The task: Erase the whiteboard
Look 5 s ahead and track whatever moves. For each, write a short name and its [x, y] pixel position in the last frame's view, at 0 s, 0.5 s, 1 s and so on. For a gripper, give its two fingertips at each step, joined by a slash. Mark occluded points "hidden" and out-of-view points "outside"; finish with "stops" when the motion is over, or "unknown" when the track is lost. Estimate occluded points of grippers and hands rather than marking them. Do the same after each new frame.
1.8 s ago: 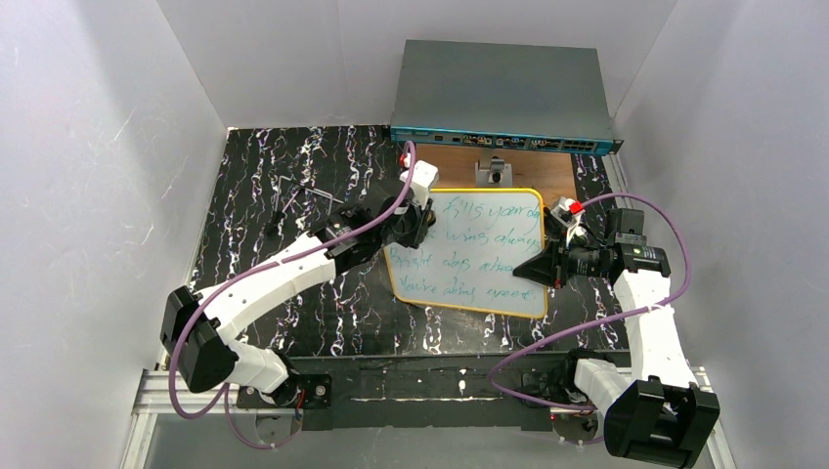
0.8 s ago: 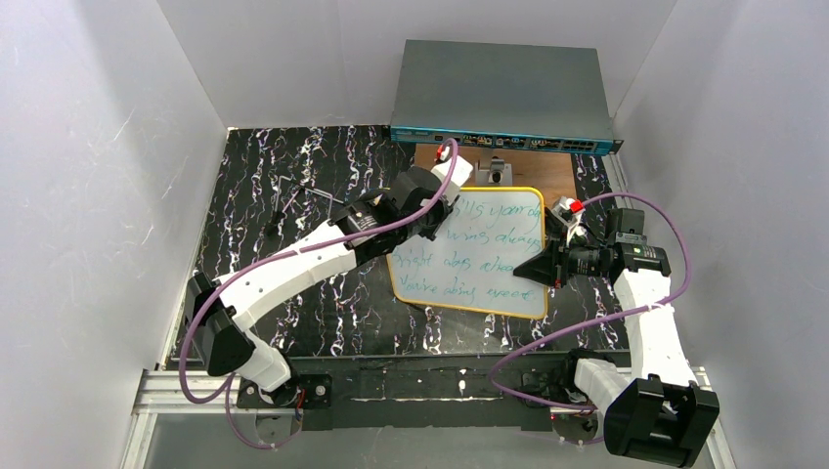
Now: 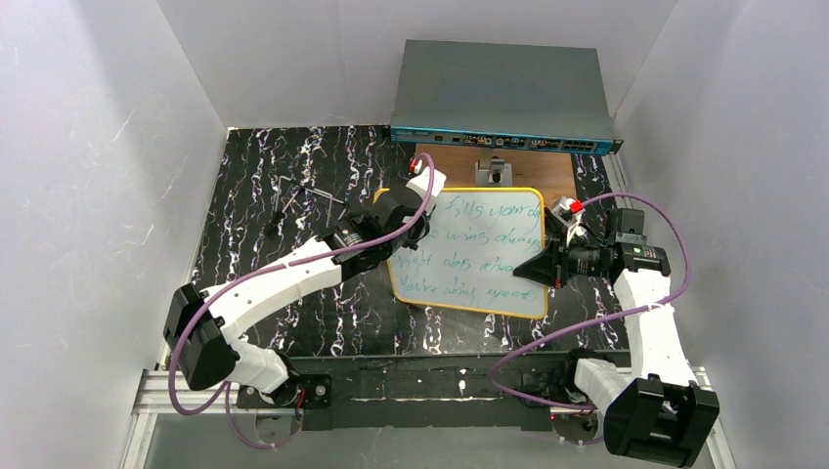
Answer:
yellow and black eraser: [424, 215] [445, 213] [443, 215] [444, 216] [449, 212] [445, 222] [446, 223] [448, 210] [443, 214] [438, 218] [431, 220]
robot's left gripper: [416, 217]/[421, 220] [441, 217]/[445, 221] [425, 214]/[430, 217] [441, 219]/[446, 223] [444, 204]/[448, 208] [439, 235]/[444, 239] [446, 214]/[451, 218] [442, 224]/[447, 228] [440, 238]/[444, 242] [454, 234]/[458, 238] [411, 217]/[415, 220]

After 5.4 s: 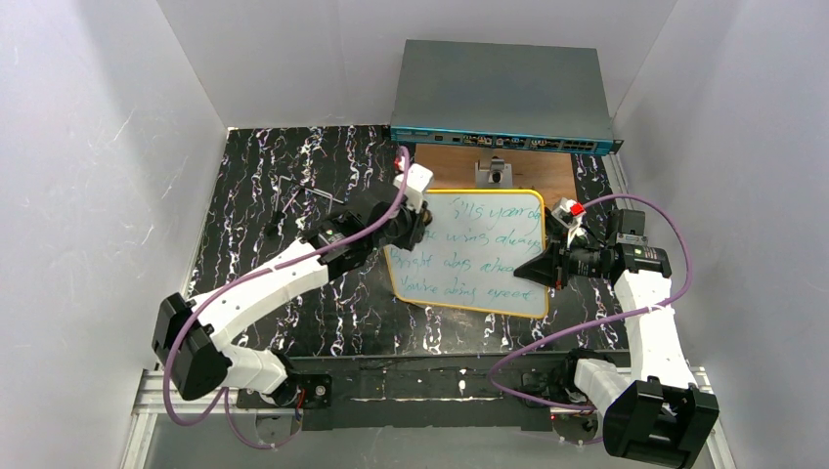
yellow and black eraser: [422, 216] [449, 216] [455, 213] [458, 212] [461, 211] [465, 214] [468, 219] [471, 224] [469, 224] [470, 226] [464, 217]
robot's left gripper: [422, 224]/[426, 227] [449, 224]/[454, 227] [444, 215]/[448, 218] [456, 217]/[461, 221] [449, 210]/[454, 214] [453, 218]/[458, 221] [438, 214]/[443, 217] [462, 224]/[467, 228] [439, 209]/[444, 212] [461, 225]/[466, 229] [445, 209]/[450, 212]

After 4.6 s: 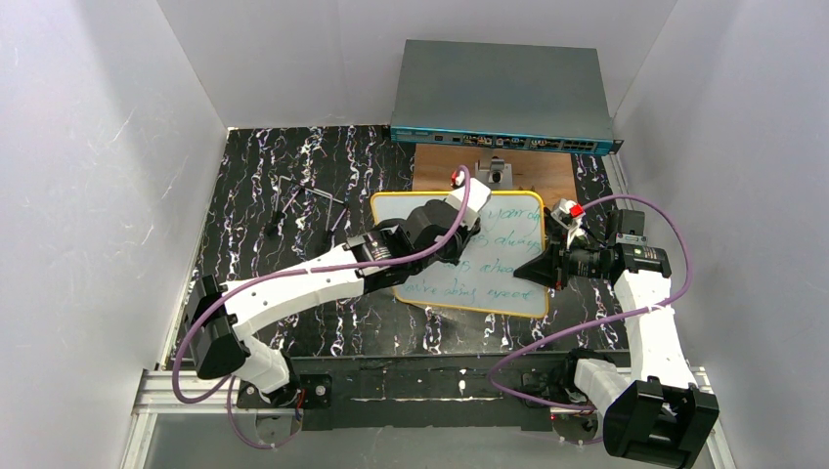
yellow and black eraser: [470, 227] [463, 216] [456, 205] [462, 202] [465, 201] [457, 197] [460, 198] [457, 196] [461, 199] [487, 212] hidden
robot's left gripper: [464, 229]/[469, 232] [441, 207]/[446, 209] [468, 219]/[473, 222] [443, 199]/[448, 202] [471, 210]/[476, 213] [445, 198]/[450, 200] [476, 207]/[481, 210] [434, 192]/[440, 193] [487, 220]/[492, 223] [453, 202]/[459, 204] [482, 213]/[487, 216]

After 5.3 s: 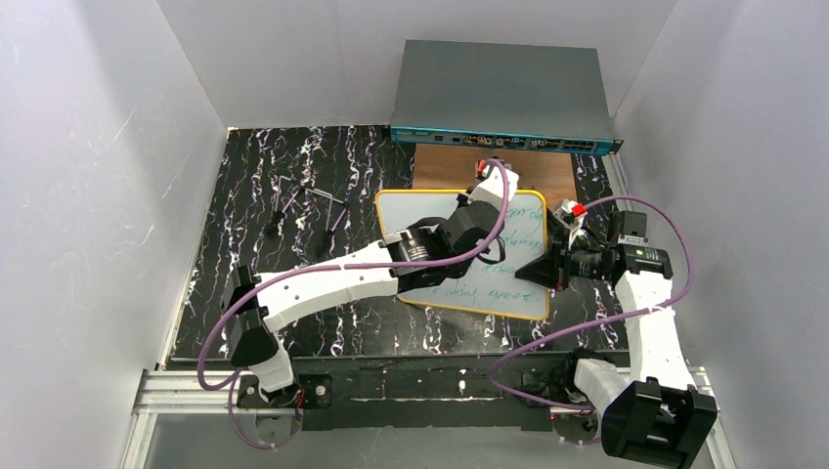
robot's left gripper: [482, 211]/[487, 214] [457, 199]/[463, 201] [485, 225]/[490, 228] [446, 214]/[451, 216] [494, 228]/[499, 231] [478, 219]/[483, 222] [489, 226]/[494, 230] [484, 219]/[489, 222] [492, 223]/[497, 226] [504, 221]/[509, 224] [487, 205]/[492, 208]

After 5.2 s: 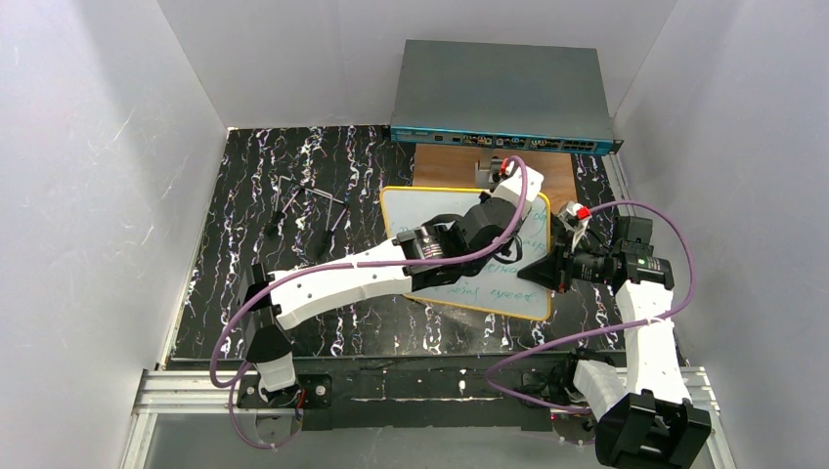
robot's left gripper: [507, 214]/[512, 217] [502, 211]/[507, 214] [509, 218]/[513, 221] [508, 213]/[513, 217] [523, 221]/[528, 225] [505, 200]/[510, 203] [524, 212]/[529, 216] [515, 202]/[520, 206] [533, 213]/[538, 217] [518, 197]/[523, 201] [533, 201]/[537, 206]

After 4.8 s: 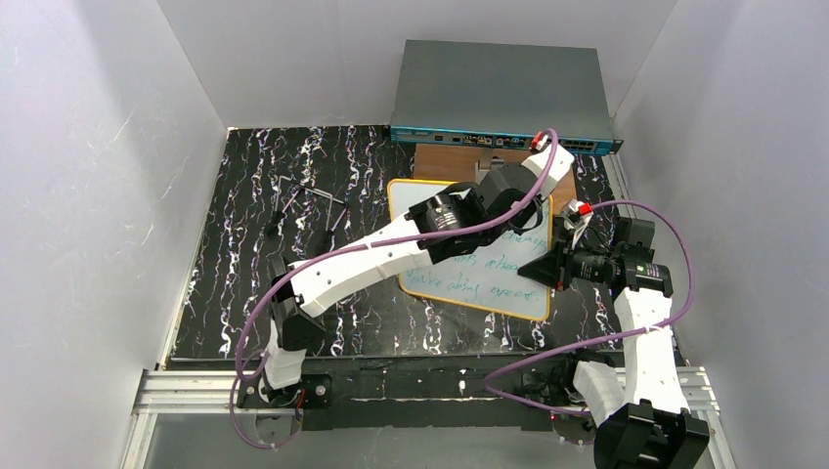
yellow and black eraser: hidden hidden hidden hidden hidden hidden hidden hidden hidden [466, 198] [519, 203]
robot's left gripper: [526, 196]/[531, 200] [536, 212]/[540, 217] [537, 231]/[540, 236] [539, 193]/[543, 198] [538, 227]/[542, 232] [525, 193]/[529, 198] [540, 219]/[544, 224] [542, 214]/[546, 219] [478, 213]/[483, 217] [483, 209]/[488, 212] [532, 213]/[537, 216]

